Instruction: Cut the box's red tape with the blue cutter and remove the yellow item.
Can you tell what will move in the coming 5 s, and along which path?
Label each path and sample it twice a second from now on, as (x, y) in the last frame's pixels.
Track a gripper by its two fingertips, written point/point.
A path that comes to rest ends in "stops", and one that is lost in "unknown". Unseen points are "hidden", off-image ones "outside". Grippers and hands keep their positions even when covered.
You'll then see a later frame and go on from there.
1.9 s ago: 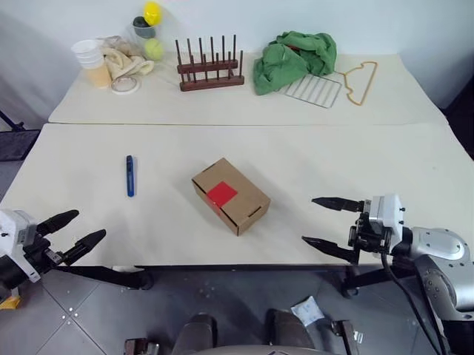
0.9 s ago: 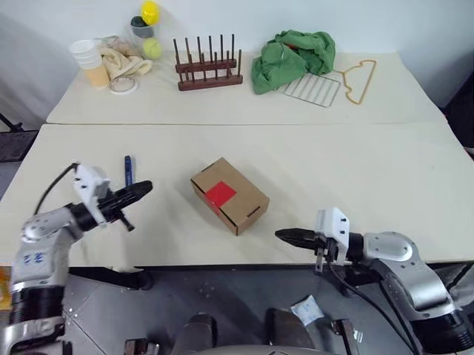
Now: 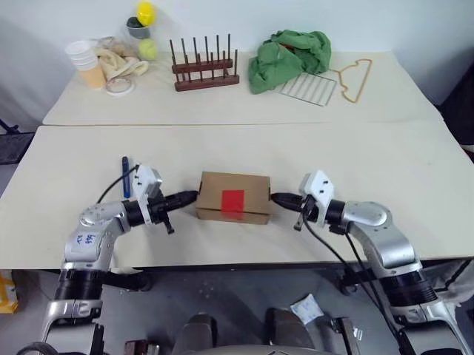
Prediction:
cardboard box with red tape: (234, 197) (246, 201) (246, 198) (245, 190) (246, 188) stops
blue cutter: (128, 177) (128, 177) (128, 177) (128, 177) (128, 177) (128, 177) (128, 177) (131, 176) (133, 175) (129, 175) (168, 209)
left gripper: (198, 193)/(198, 196) (200, 182)/(200, 185) (211, 187)/(211, 190) (225, 200)/(225, 203) (186, 200)/(187, 204) (86, 216)/(105, 220) (41, 222)/(79, 221) (105, 190)/(137, 187) (125, 183)/(143, 180) (123, 185)/(134, 183) (154, 213)/(157, 218)
right gripper: (271, 195)/(271, 198) (291, 207)/(291, 210) (280, 202)/(280, 205) (268, 184)/(268, 187) (287, 171)/(285, 178) (303, 167)/(297, 190) (299, 168)/(291, 210) (301, 162)/(292, 204) (300, 159)/(290, 200) (300, 159)/(289, 200) (311, 177)/(303, 220)

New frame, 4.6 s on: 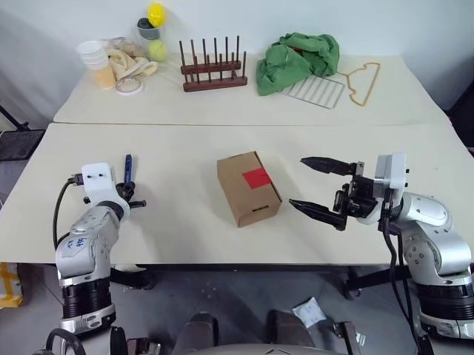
blue cutter: (127, 175) (178, 218) (240, 244) (257, 246) (259, 245) (259, 245) (260, 245) (260, 245) (260, 239) (267, 236) (270, 234)
left gripper: (122, 185)/(133, 183) (162, 219)/(163, 227) (224, 239)/(224, 249) (242, 241)/(242, 250) (244, 240)/(244, 250) (244, 240)/(244, 250) (244, 240)/(244, 250) (245, 240)/(245, 250) (245, 235)/(245, 243) (256, 230)/(255, 239) (258, 230)/(258, 238)
right gripper: (300, 160)/(289, 200) (314, 182)/(306, 225) (310, 227)/(307, 266) (289, 240)/(288, 250) (273, 239)/(273, 242) (274, 241)/(274, 245) (264, 241)/(265, 245) (260, 240)/(260, 243) (288, 212)/(282, 225) (282, 227)/(269, 242) (276, 229)/(263, 240)

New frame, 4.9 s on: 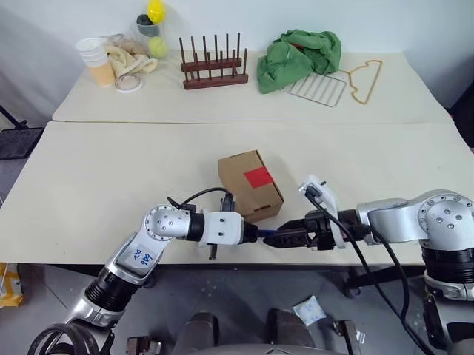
blue cutter: (270, 234) (270, 232) (269, 230) (267, 230) (267, 230) (266, 230) (266, 229) (309, 220) (323, 177) (300, 148) (288, 148)
left gripper: (258, 230)/(258, 238) (258, 229)/(258, 237) (258, 226)/(258, 234) (257, 226)/(257, 234) (256, 226)/(256, 234) (256, 226)/(256, 234) (248, 219)/(248, 240) (217, 185)/(220, 206) (226, 167)/(229, 175) (246, 166)/(246, 169) (247, 166)/(247, 169)
right gripper: (277, 229)/(263, 241) (272, 230)/(261, 237) (271, 229)/(263, 235) (271, 229)/(262, 236) (268, 229)/(261, 234) (265, 228)/(260, 232) (271, 226)/(268, 230) (321, 218)/(319, 222) (334, 177)/(332, 181) (305, 148)/(303, 153) (292, 148)/(290, 153)

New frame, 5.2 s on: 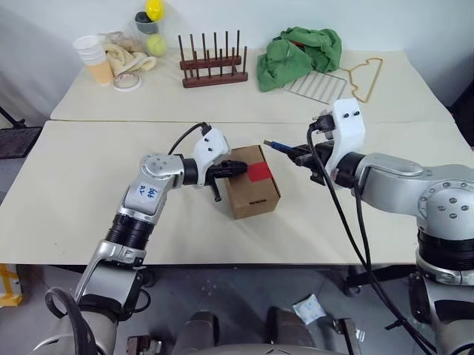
blue cutter: (287, 150) (281, 156) (281, 165) (282, 171) (291, 179) (305, 186) (375, 175) (397, 186) (394, 193) stops
left gripper: (247, 166)/(247, 169) (247, 166)/(247, 169) (247, 166)/(247, 169) (249, 166)/(249, 169) (251, 166)/(251, 169) (251, 166)/(251, 169) (242, 162)/(242, 166) (234, 163)/(234, 166) (227, 166)/(227, 170) (226, 172)/(227, 176) (224, 185)/(224, 188)
right gripper: (290, 150)/(288, 155) (285, 156)/(283, 160) (284, 166)/(281, 170) (285, 172)/(283, 176) (295, 180)/(292, 185) (311, 188)/(309, 192) (379, 179)/(376, 183) (406, 187)/(397, 197) (369, 176)/(355, 194) (303, 169)/(293, 183) (283, 195)/(279, 202)

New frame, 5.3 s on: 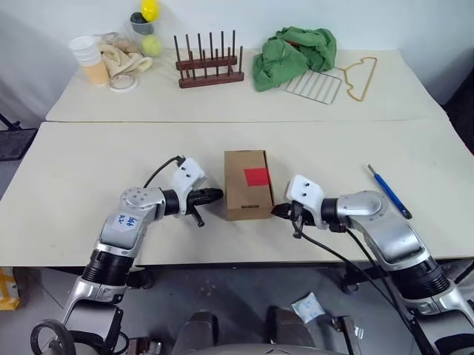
cardboard box with red tape: (248, 185) (249, 185) (247, 185) (246, 185) (249, 185) (252, 185) (252, 185) (252, 185) (253, 185) (253, 185) (310, 166)
left gripper: (223, 192)/(223, 195) (220, 181)/(220, 184) (234, 173)/(234, 176) (244, 172)/(244, 175) (244, 174)/(244, 176) (243, 174)/(243, 177) (242, 175)/(242, 177) (241, 175)/(241, 177) (242, 175)/(242, 178) (244, 176)/(244, 179) (289, 177)/(289, 180)
right gripper: (272, 210)/(271, 213) (287, 198)/(281, 208) (278, 184)/(275, 192) (266, 179)/(266, 182) (268, 185)/(268, 187) (269, 194)/(269, 196) (268, 191)/(269, 194) (269, 184)/(270, 186) (271, 188)/(273, 191) (273, 192)/(275, 195) (328, 166)/(329, 169)

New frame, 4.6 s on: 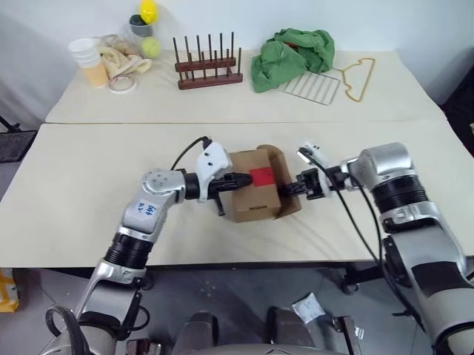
cardboard box with red tape: (263, 184) (322, 162) (333, 165) (330, 168) (326, 169) (325, 173) (327, 173) (326, 178) (316, 189) (314, 187) (312, 186)
yellow plush toy: hidden hidden hidden hidden hidden hidden (297, 186) (290, 186) (282, 197) (278, 197) (274, 197)
left gripper: (253, 177)/(253, 180) (298, 177)/(298, 180) (301, 174)/(301, 177) (272, 183)/(273, 187) (314, 164)/(314, 168) (317, 168)/(317, 171) (299, 178)/(299, 181) (287, 180)/(287, 183) (260, 197)/(260, 200) (205, 204)/(211, 216) (149, 211)/(162, 231)
right gripper: (280, 190)/(281, 193) (340, 160)/(341, 163) (345, 162)/(346, 164) (341, 163)/(343, 165) (339, 161)/(341, 163) (341, 164)/(342, 167) (349, 165)/(350, 167) (355, 176)/(356, 178) (347, 187)/(349, 189) (347, 181)/(347, 198) (347, 174)/(345, 207)

